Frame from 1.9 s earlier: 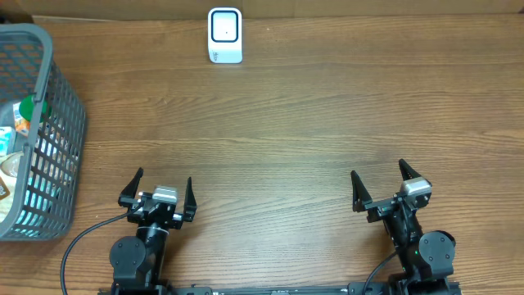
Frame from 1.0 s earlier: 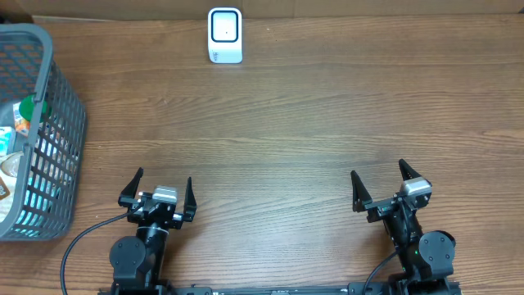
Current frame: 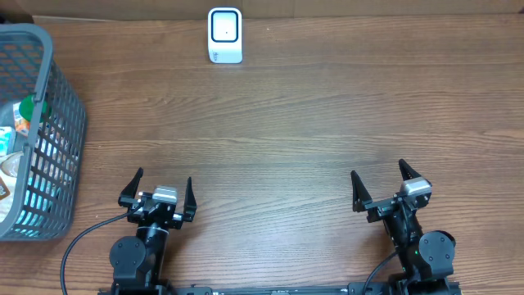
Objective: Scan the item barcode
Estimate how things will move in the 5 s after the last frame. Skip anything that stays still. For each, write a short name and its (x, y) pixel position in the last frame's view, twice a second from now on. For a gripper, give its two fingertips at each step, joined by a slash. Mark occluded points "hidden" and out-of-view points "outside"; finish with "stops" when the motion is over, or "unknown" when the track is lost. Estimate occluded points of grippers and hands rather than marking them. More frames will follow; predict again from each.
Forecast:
left gripper: (141, 168)/(190, 177) (141, 168)/(190, 177) (141, 168)/(190, 177) (140, 165)/(190, 175) (145, 152)/(190, 164) (184, 119)/(196, 138) (164, 80)/(159, 107) outside outside (7, 151)/(17, 166) (9, 158)/(20, 175)

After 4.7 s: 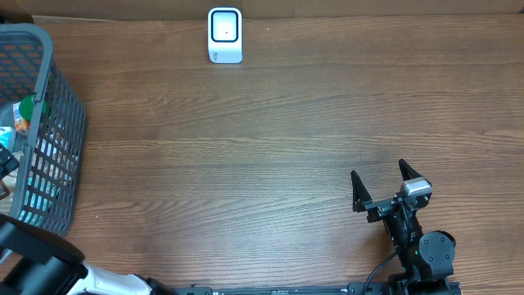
teal wipes packet: (30, 199) (30, 200) (31, 201) (31, 201) (18, 184) hidden (85, 70) (221, 130) (228, 113) stops
left gripper: (7, 151)/(17, 166) (10, 163)/(23, 182) (13, 176)/(28, 198) (15, 180)/(23, 195) (3, 174)/(7, 192) outside (72, 59)/(72, 84) (219, 80)/(210, 108) (251, 86)/(238, 110) (248, 90)/(237, 111) (239, 94)/(231, 111)

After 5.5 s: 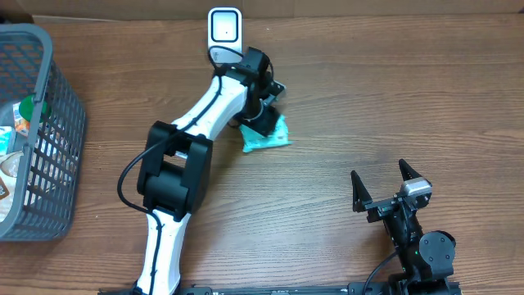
teal wipes packet: (265, 134) (282, 148) stops
left gripper: (278, 119)/(266, 135) (302, 125)/(293, 143) (277, 43)/(267, 75) (51, 37)/(62, 66) outside (5, 111)/(17, 126) (14, 75)/(33, 101) (27, 87)/(41, 114) (28, 95)/(41, 117) (28, 95)/(41, 117) outside

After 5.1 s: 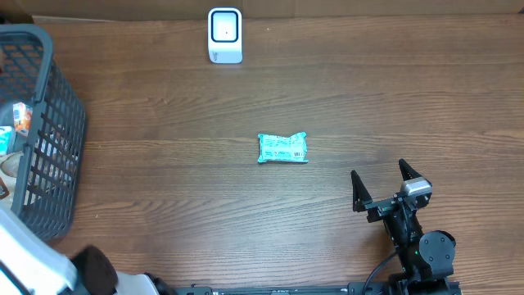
green-lidded jar: hidden hidden (232, 124) (244, 122) (245, 131) (248, 135) (248, 140) stops
left gripper: outside outside (221, 111)/(246, 117) (232, 110)/(259, 116) (234, 118)/(260, 123) (236, 123)/(266, 128) (237, 114)/(270, 121) (204, 90)/(232, 99) (119, 83)/(138, 95) (34, 75)/(43, 92) (1, 81)/(12, 99)

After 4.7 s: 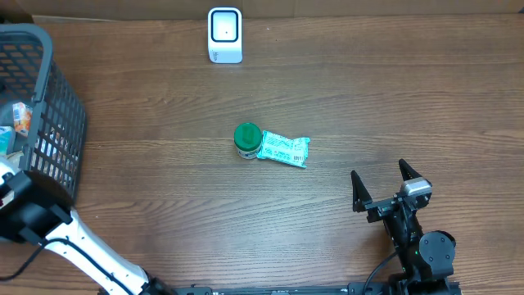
left gripper: (0, 72)/(5, 90) (2, 87)/(17, 105) outside outside (16, 95)/(47, 129) (6, 90)/(26, 113) (7, 83)/(24, 105) (13, 84)/(30, 108) (18, 106)/(31, 125) (24, 105)/(35, 123) (50, 91)/(60, 115)

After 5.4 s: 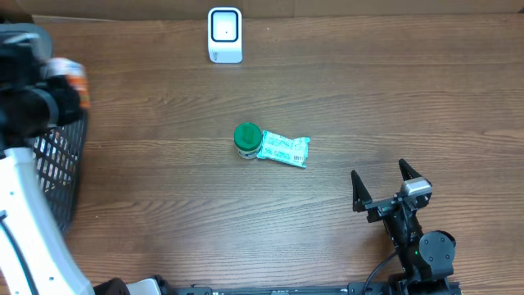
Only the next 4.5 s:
small orange and white pack: (71, 84) (174, 113) (209, 139) (213, 147) stops
left gripper: (70, 81)/(79, 110) (177, 111)/(178, 137) (213, 129)/(213, 155) (217, 105)/(218, 133) (116, 29)/(126, 66) (38, 68)/(49, 92) (4, 97)/(20, 118) (10, 108)/(25, 131) (8, 121)/(22, 144) (8, 123)/(21, 144)

